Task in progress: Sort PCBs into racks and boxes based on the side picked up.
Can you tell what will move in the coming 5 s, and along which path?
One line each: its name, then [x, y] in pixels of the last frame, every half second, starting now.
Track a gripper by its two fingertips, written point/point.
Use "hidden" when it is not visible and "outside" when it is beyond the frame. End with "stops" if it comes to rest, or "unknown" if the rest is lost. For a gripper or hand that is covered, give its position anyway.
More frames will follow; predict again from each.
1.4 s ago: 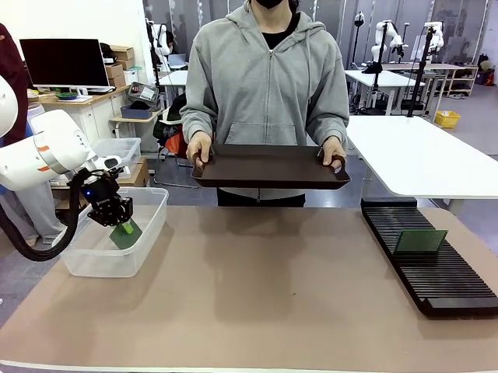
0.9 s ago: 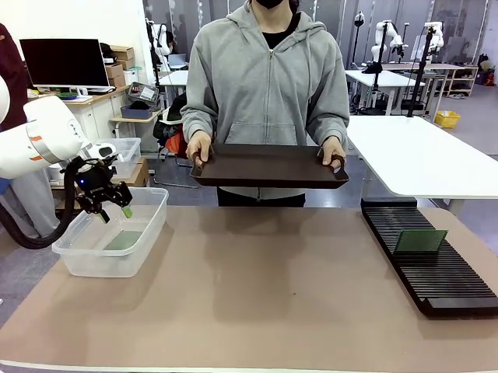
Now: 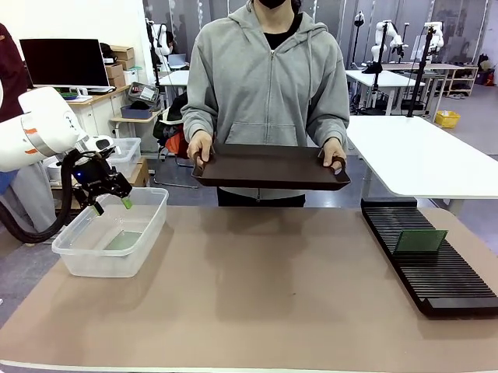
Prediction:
robot's left gripper: [128, 209]/[102, 214] [128, 209]/[102, 214] [128, 209]/[102, 214] [125, 200]/[101, 203] [90, 142]/[74, 143] [55, 65]/[52, 65] [45, 52]/[44, 52] [45, 48]/[44, 48] [16, 12]/[19, 11] [7, 3]/outside outside

